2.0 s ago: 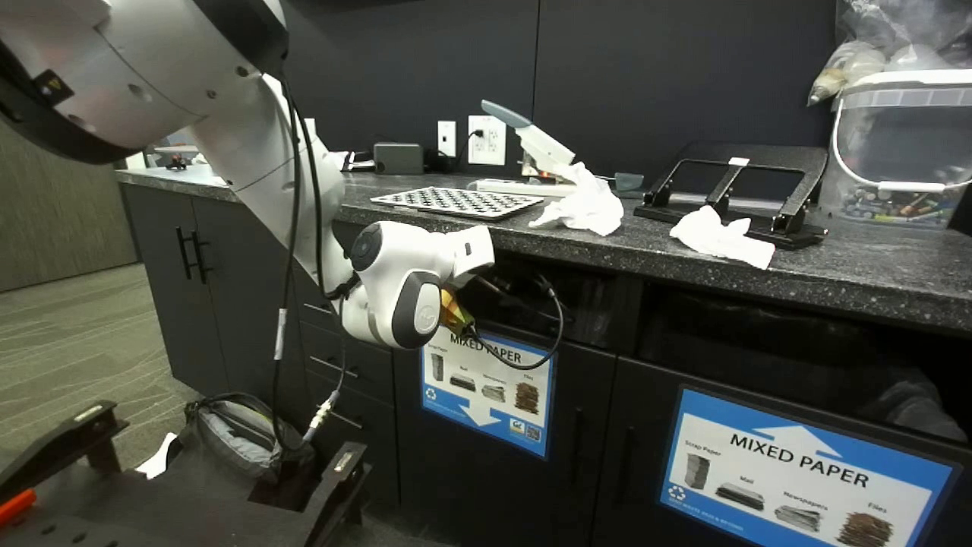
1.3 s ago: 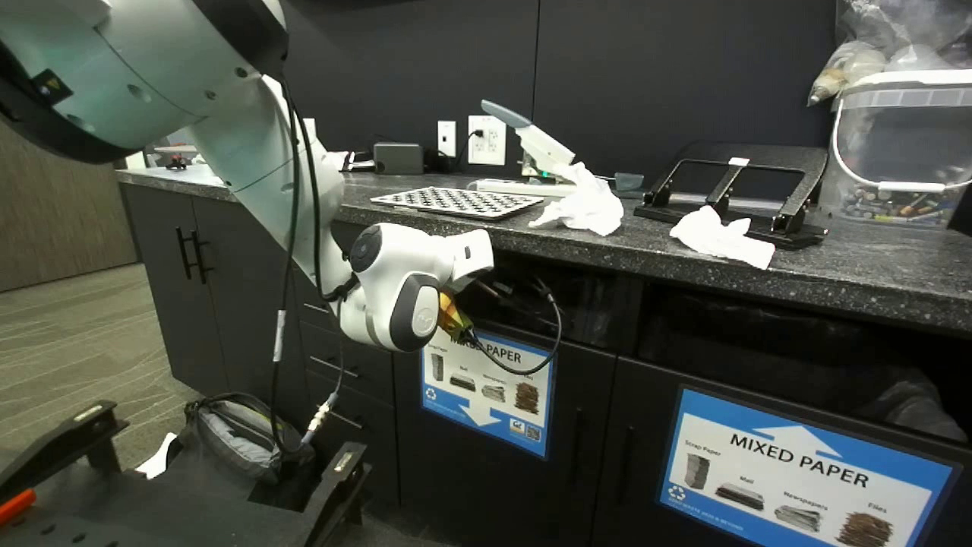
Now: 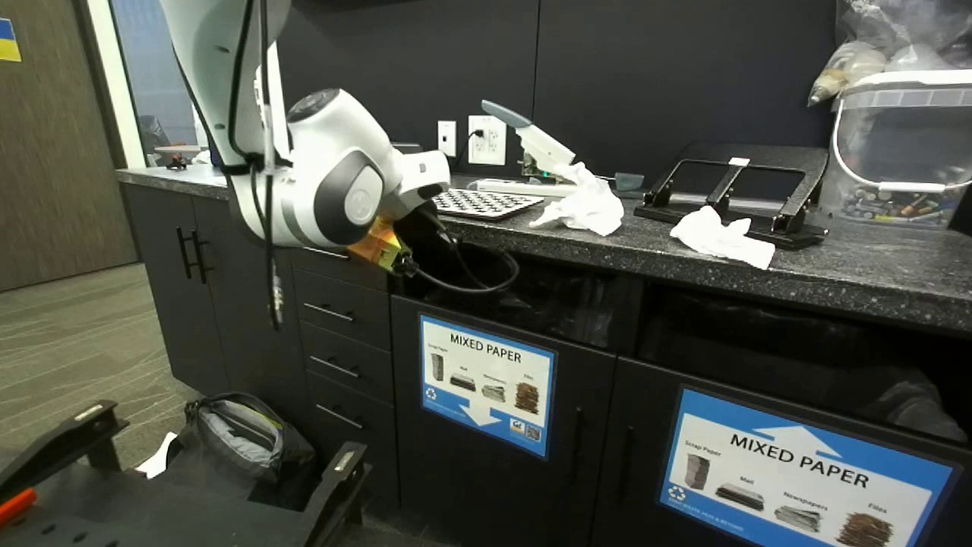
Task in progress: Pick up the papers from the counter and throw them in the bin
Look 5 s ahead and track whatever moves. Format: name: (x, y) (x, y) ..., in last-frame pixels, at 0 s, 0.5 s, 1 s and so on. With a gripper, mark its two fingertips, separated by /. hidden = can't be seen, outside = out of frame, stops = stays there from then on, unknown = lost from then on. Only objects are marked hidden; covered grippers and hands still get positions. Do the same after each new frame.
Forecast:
crumpled white paper: (583, 204) (583, 204) (583, 204) (583, 204) (583, 204) (583, 204) (585, 204) (588, 206) (545, 200) (479, 202) (407, 213)
gripper: (454, 259)/(451, 257) (514, 235)/(511, 234) (502, 193)/(496, 194) (535, 57)/(505, 70) (557, 79)/(503, 89) (575, 174)/(528, 162) (611, 207)/(565, 201) (600, 219)/(580, 218) (556, 217)/(551, 217) (482, 200)/(477, 200) (416, 233)/(412, 232)

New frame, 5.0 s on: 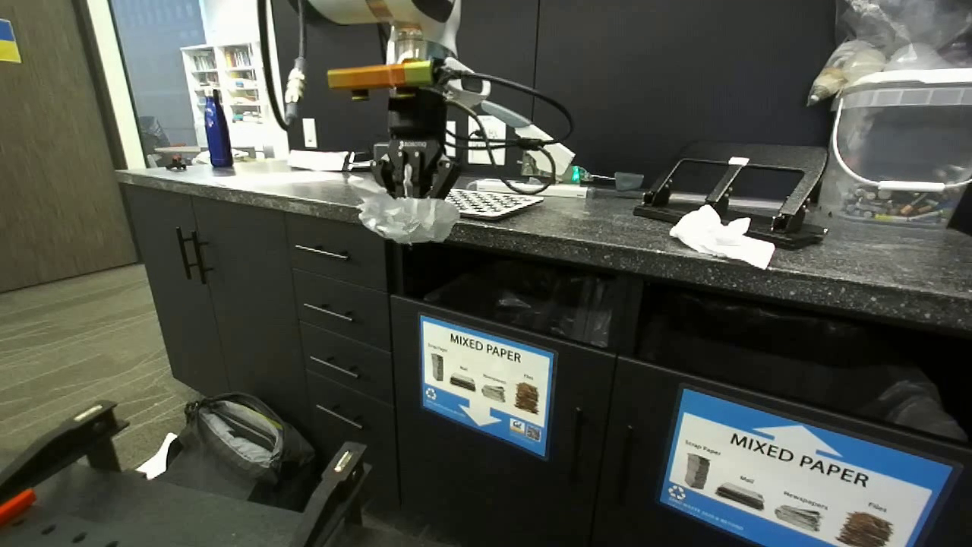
crumpled white paper: (407, 213) (385, 269) (395, 302) (442, 299) (463, 290) (485, 280) hidden hidden hidden hidden hidden
gripper: (416, 233)/(412, 232) (388, 280)/(383, 280) (413, 301)/(410, 300) (447, 304)/(444, 302) (466, 300)/(463, 298) (486, 264)/(483, 263) (496, 263)/(482, 257) (500, 275)/(468, 261) (485, 273)/(450, 261) (452, 292)/(416, 279) (463, 299)/(421, 286)

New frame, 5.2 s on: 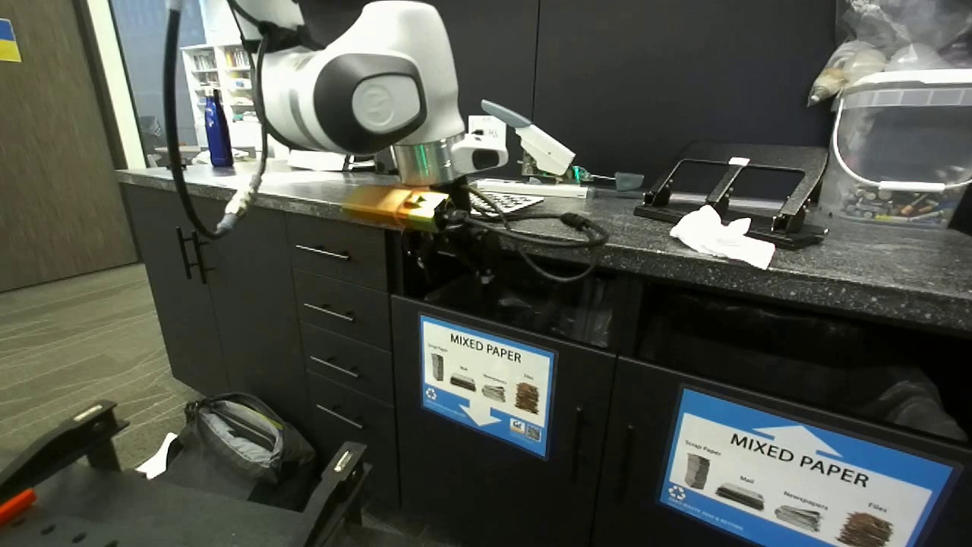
crumpled white paper: (720, 237) (720, 237) (720, 237) (720, 237) (720, 237) (720, 237) (720, 237) (720, 237) (693, 230) (647, 222) (531, 220)
gripper: (482, 293)/(434, 281) (584, 228)/(515, 233) (654, 83)/(578, 103) (650, 128)/(574, 132) (686, 180)/(614, 180) (715, 197)/(645, 200) (737, 215)/(666, 217) (738, 229)/(671, 229) (711, 246)/(676, 244) (652, 242)/(642, 241) (540, 227)/(534, 226)

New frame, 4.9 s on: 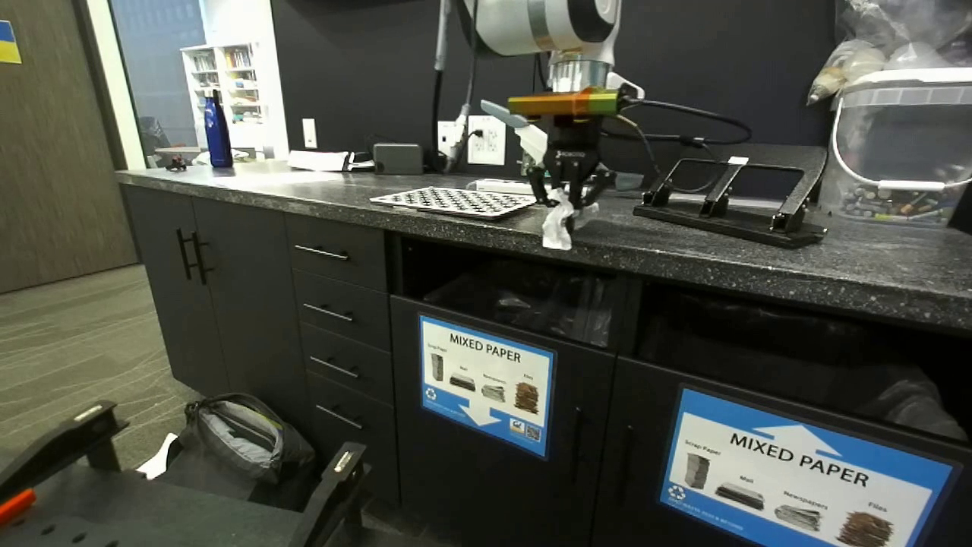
crumpled white paper: (563, 217) (441, 229) (323, 283) (369, 296) (430, 310) (458, 294) (480, 287) (493, 283) hidden hidden hidden
gripper: (568, 233)/(561, 232) (450, 241)/(444, 240) (337, 289)/(332, 288) (380, 299)/(375, 297) (438, 317)/(433, 315) (472, 284)/(467, 282) (493, 275)/(489, 273) (503, 282)/(488, 275) (510, 293)/(477, 280) (491, 302)/(457, 290) (444, 289)/(404, 277)

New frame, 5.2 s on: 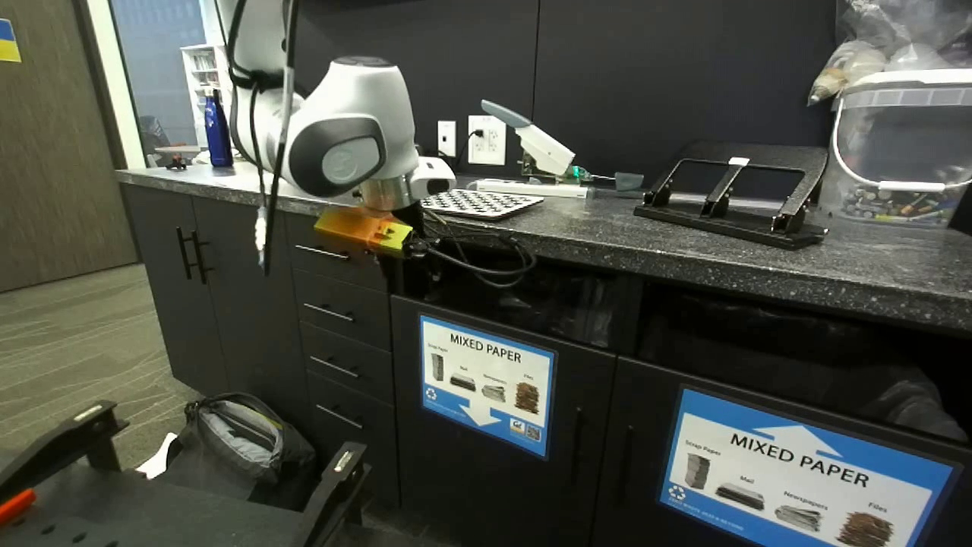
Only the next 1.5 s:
gripper: (432, 285)/(389, 273) (446, 248)/(388, 245) (430, 113)/(363, 118) outside

